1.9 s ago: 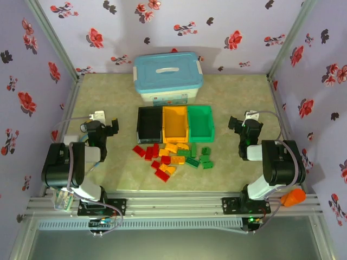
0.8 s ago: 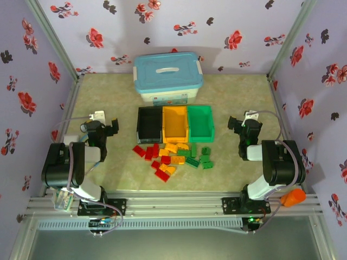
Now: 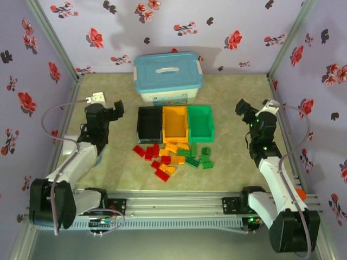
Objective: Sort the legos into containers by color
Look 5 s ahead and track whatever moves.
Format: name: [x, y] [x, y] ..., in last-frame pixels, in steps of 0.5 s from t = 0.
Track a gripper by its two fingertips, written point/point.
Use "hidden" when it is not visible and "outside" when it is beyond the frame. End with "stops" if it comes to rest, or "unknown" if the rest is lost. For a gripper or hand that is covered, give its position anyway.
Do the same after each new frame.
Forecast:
long red brick: [139, 151] [139, 151] [139, 151] hidden hidden [139, 151] hidden hidden hidden hidden [146, 129]
robot's left gripper: [97, 105]/[117, 101] [124, 116]/[143, 117] [134, 142]/[151, 142] [132, 154]/[144, 152] [132, 153]/[142, 150] [133, 152]/[143, 148] [134, 152]/[144, 149] [132, 153]/[138, 151] [130, 140]/[136, 138] [140, 125]/[146, 124] [140, 122]/[154, 120]
robot's right gripper: [244, 100]/[262, 109] [242, 115]/[254, 128] [220, 125]/[236, 134] [213, 134]/[227, 138] [212, 134]/[225, 138] [212, 134]/[225, 138] [212, 136]/[225, 140] [212, 137]/[225, 141] [210, 138]/[223, 142] [210, 142]/[224, 146] [212, 145]/[226, 149]

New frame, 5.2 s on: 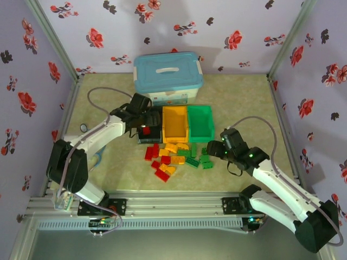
robot's left gripper: [139, 120]/[155, 118] [130, 131]/[145, 128] [123, 151]/[137, 147] [123, 157]/[137, 153] [123, 160]/[137, 156] stops
robot's right gripper: [211, 147]/[225, 150] [195, 154]/[209, 152] [163, 173]/[175, 164] [156, 181]/[167, 171] [157, 183]/[168, 174] [159, 184]/[168, 175] [160, 182]/[166, 176] [151, 168]/[156, 163] [155, 175]/[164, 166] [155, 183]/[163, 176] [155, 181]/[164, 173]

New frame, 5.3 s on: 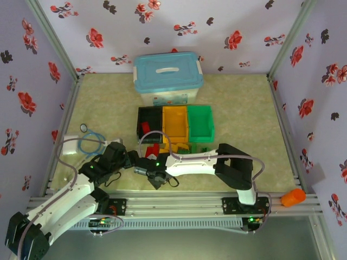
robot's left gripper: [122, 159]/[135, 155] [122, 159]/[135, 155] [122, 159]/[135, 155] [121, 159]/[134, 155] [125, 161]/[138, 158] [141, 160]/[154, 162] [165, 160]/[178, 165] [170, 164]/[182, 170] [171, 167]/[181, 172] [173, 167]/[178, 171] [175, 136]/[181, 139]
robot's right gripper: [158, 181]/[167, 173] [156, 182]/[164, 175] [155, 177]/[160, 174] [150, 133]/[155, 131] [146, 127]/[159, 122] [163, 122]/[178, 116] [197, 133]/[214, 132] [210, 144]/[226, 144] [210, 144]/[224, 145] stops

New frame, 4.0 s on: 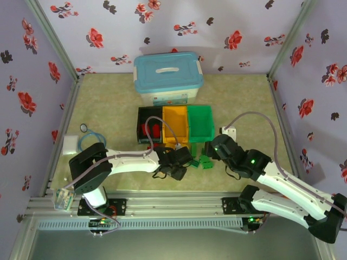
robot's left gripper: [171, 167]/[181, 172] [173, 167]/[178, 171] [175, 136]/[181, 138] [167, 119]/[178, 122] [160, 118]/[173, 121] [148, 134]/[161, 137] [140, 144]/[152, 146] [135, 158]/[148, 159] [137, 166]/[149, 167] [143, 167]/[155, 169] [153, 167]/[165, 170]
robot's right gripper: [209, 144]/[224, 145] [209, 145]/[223, 146] [209, 145]/[223, 146] [210, 149]/[224, 151] [205, 157]/[219, 158] [203, 164]/[216, 165] [204, 165]/[212, 166] [204, 136]/[213, 137] [195, 127]/[207, 127] [192, 123]/[210, 124] [198, 130]/[214, 131]

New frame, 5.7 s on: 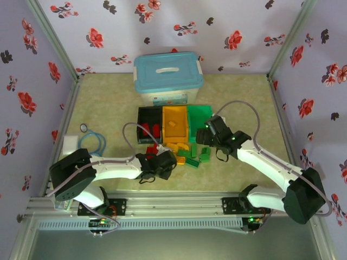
long red brick: [149, 153] hidden [149, 153] [149, 153] [149, 153] [149, 153] [149, 153] [148, 154] [144, 159] stops
robot's left gripper: [162, 168]/[169, 170] [174, 150]/[180, 152] [169, 125]/[175, 127] [159, 126]/[174, 129] [136, 147]/[149, 147] [124, 158]/[135, 155] [121, 160]/[133, 157] [121, 160]/[133, 157] [122, 160]/[133, 158] [124, 161]/[136, 159] [127, 164]/[141, 162]
robot's right gripper: [201, 136]/[217, 137] [203, 141]/[219, 144] [203, 151]/[218, 154] [196, 154]/[211, 154] [170, 149]/[181, 146] [153, 148]/[161, 145] [151, 150]/[158, 148] [152, 149]/[158, 148] [155, 149]/[159, 149] [150, 128]/[153, 127] [151, 119]/[154, 118]

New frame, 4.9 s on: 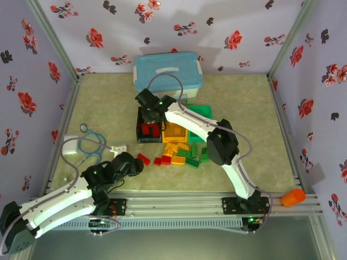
robot's left gripper: [127, 163]/[140, 161] [130, 166]/[144, 164] [134, 164]/[148, 162] [136, 161]/[149, 158] [137, 159]/[149, 156] [142, 157]/[149, 155] [143, 156]/[147, 155] [145, 144]/[149, 143] [142, 126]/[146, 125] [142, 123]/[146, 122] [139, 118]/[151, 116]
robot's right gripper: [150, 118]/[153, 118] [146, 121]/[160, 118] [155, 128]/[169, 125] [165, 139]/[179, 137] [169, 143]/[183, 142] [174, 143]/[187, 143] [177, 144]/[191, 144] [180, 144]/[194, 145] [186, 144]/[199, 145] [189, 145]/[202, 146] [191, 145]/[205, 146]

